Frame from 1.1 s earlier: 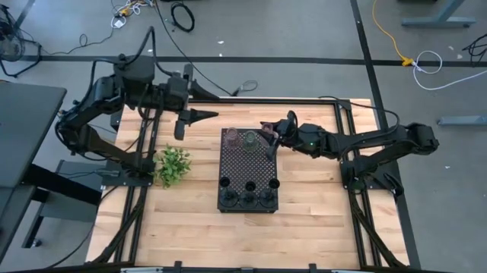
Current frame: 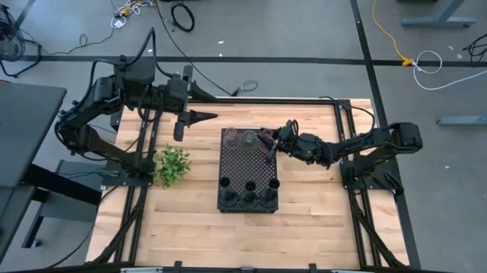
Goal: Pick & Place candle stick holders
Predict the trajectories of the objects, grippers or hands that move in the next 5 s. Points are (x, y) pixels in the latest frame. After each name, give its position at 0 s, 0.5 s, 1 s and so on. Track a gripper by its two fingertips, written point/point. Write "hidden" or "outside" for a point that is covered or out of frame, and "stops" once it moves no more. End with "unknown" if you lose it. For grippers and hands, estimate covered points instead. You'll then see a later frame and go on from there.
robot's left gripper: (220, 101)/(219, 115) (220, 103)/(219, 116) (221, 103)/(219, 117) (221, 103)/(219, 117) (220, 103)/(219, 117) (220, 103)/(219, 116) (201, 107)/(199, 120) (173, 126)/(173, 138) (183, 146)/(183, 156) (192, 149)/(191, 158) (193, 150)/(193, 159)
robot's right gripper: (257, 134)/(261, 130) (258, 131)/(261, 127) (257, 133)/(261, 127) (256, 134)/(260, 129) (255, 135)/(261, 127) (261, 137)/(267, 124) (293, 145)/(293, 130) (316, 149)/(315, 134) (316, 144)/(319, 131) (309, 153)/(310, 140) (304, 157)/(306, 144)

